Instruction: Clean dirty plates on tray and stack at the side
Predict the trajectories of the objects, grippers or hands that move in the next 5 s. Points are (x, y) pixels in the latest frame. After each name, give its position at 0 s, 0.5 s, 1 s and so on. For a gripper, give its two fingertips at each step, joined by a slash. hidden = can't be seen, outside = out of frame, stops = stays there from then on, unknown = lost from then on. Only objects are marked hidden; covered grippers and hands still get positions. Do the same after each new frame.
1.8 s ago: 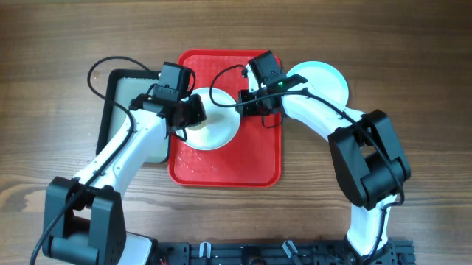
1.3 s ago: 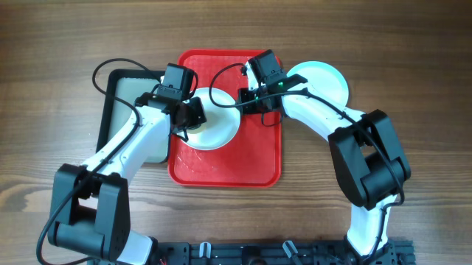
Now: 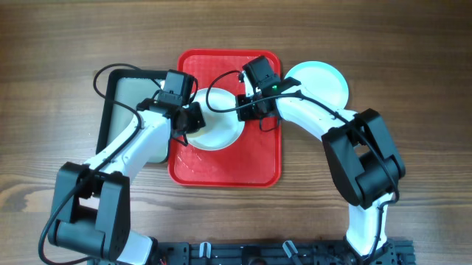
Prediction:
yellow and green sponge: (195, 121) (198, 123) (201, 124) (204, 124) (205, 123) (206, 122) (211, 121) (216, 119) (222, 118) (227, 117) (222, 108)
robot's left gripper: (194, 122)/(194, 122) (194, 123)/(194, 123) (200, 123)/(200, 123) (202, 124)/(202, 124) (206, 122)/(206, 122) (207, 121)/(207, 121) (210, 120)/(210, 120) (220, 117)/(220, 117) (229, 118)/(230, 118) (232, 118)/(232, 118) (225, 106)/(225, 106)

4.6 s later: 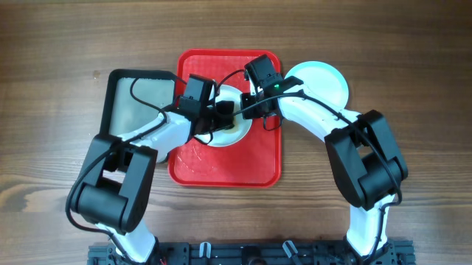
yellow and green sponge: (228, 116) (221, 107) (221, 106) (231, 107) (234, 112) (235, 118) (214, 119) (200, 120) (199, 120) (216, 118) (236, 114)
robot's left gripper: (234, 119)/(234, 119) (222, 102)/(222, 102) (222, 108)/(223, 108) (233, 108)/(233, 108) (237, 113)/(237, 113) (238, 118)/(238, 118) (216, 115)/(216, 115) (201, 121)/(201, 121) (197, 120)/(197, 120) (220, 119)/(220, 119) (243, 110)/(243, 110)

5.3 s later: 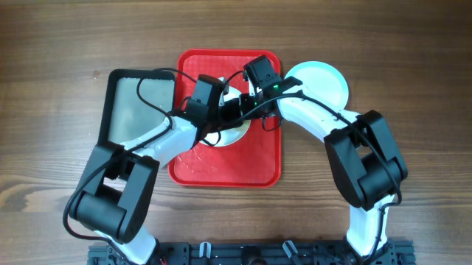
white plate: (219, 116) (219, 116) (219, 116) (219, 116) (218, 116) (218, 116) (215, 116) (211, 111) (181, 106) (166, 95) (150, 84)
yellow and green sponge: (240, 115) (241, 116) (237, 118) (210, 113) (194, 93) (162, 89) (175, 93) (190, 96) (193, 98) (198, 105) (202, 113)
robot's left gripper: (242, 115)/(242, 115) (244, 116)/(244, 116) (237, 117)/(237, 117) (211, 113)/(211, 113) (193, 95)/(193, 95) (164, 93)/(164, 93) (179, 96)/(179, 96) (193, 98)/(193, 98) (196, 100)/(196, 100) (206, 100)/(206, 100) (211, 108)/(211, 109)
robot's right gripper: (248, 110)/(248, 110) (248, 110)/(248, 110) (248, 110)/(248, 110) (248, 110)/(248, 110) (246, 111)/(250, 111) (248, 112)/(248, 112) (245, 111)/(245, 111) (239, 102)/(239, 102) (213, 95)/(213, 95) (169, 88)/(169, 88) (166, 69)/(167, 68)

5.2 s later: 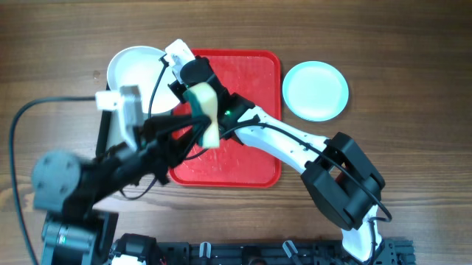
white plate: (144, 79) (142, 79) (137, 75) (134, 71) (135, 70) (135, 71) (155, 77) (210, 73) (263, 59) (294, 90) (278, 92)
yellow and green sponge: (204, 116) (200, 146) (207, 157) (210, 161) (198, 143) (184, 132) (181, 125) (181, 107) (187, 107) (186, 105) (190, 113)
robot's left gripper: (208, 119)/(208, 119) (204, 149)/(204, 149) (210, 161)/(210, 161) (211, 165)/(211, 165) (194, 142)/(194, 142) (184, 134)/(184, 134) (178, 127)/(178, 127) (181, 106)/(181, 106) (185, 108)/(186, 108) (185, 107)/(185, 107) (190, 113)/(190, 113)
robot's right gripper: (175, 61)/(175, 61) (171, 58)/(171, 58) (163, 51)/(164, 51) (152, 47)/(152, 47) (150, 45)/(150, 45) (153, 50)/(153, 50) (185, 54)/(185, 54) (244, 60)/(244, 60) (296, 63)/(296, 63) (333, 85)/(337, 86) (333, 82)/(343, 86)

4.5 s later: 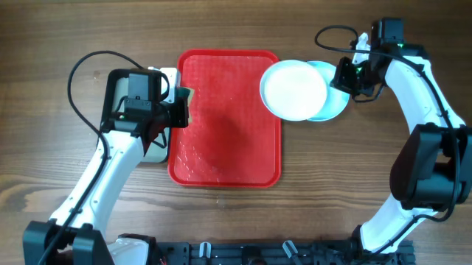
white plate: (294, 90) (278, 92) (277, 92) (276, 92) (280, 87) (296, 78) (314, 89) stops
yellow and green sponge: (186, 105) (190, 113) (190, 112) (190, 113) (191, 113) (191, 113) (191, 113) (191, 113) (199, 132) (216, 167) (236, 210)
robot's left gripper: (185, 107)/(185, 107) (190, 113)/(190, 113) (190, 113)/(190, 113) (190, 113)/(190, 113) (190, 113)/(190, 113) (191, 114)/(191, 114) (191, 114)/(191, 114) (191, 114)/(191, 114) (197, 127)/(197, 127) (221, 166)/(221, 166) (238, 211)/(238, 211)
robot's right gripper: (333, 85)/(337, 86) (333, 82)/(343, 86) (302, 80)/(316, 82) (300, 90)/(310, 90) (303, 88)/(304, 88) (338, 76)/(338, 76) (346, 93)/(346, 93) (344, 92)/(356, 95) (316, 74)/(340, 86) (325, 64)/(347, 87) (332, 61)/(352, 86)

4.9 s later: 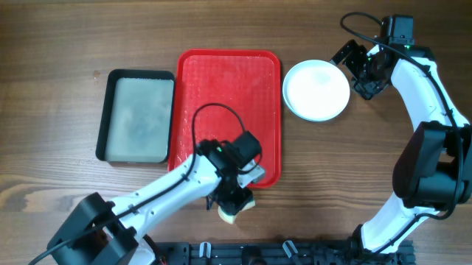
yellow and green sponge: (236, 209) (233, 213) (219, 222) (212, 224) (199, 216) (182, 162) (133, 111) (141, 109) (148, 114) (149, 116) (151, 120)
robot's left gripper: (237, 208)/(237, 208) (233, 214)/(233, 215) (222, 220)/(222, 220) (210, 221)/(210, 221) (195, 219)/(195, 219) (183, 147)/(183, 147) (128, 107)/(128, 107) (140, 109)/(140, 108) (148, 114)/(149, 114) (148, 114)/(151, 114) (136, 110)/(160, 108)

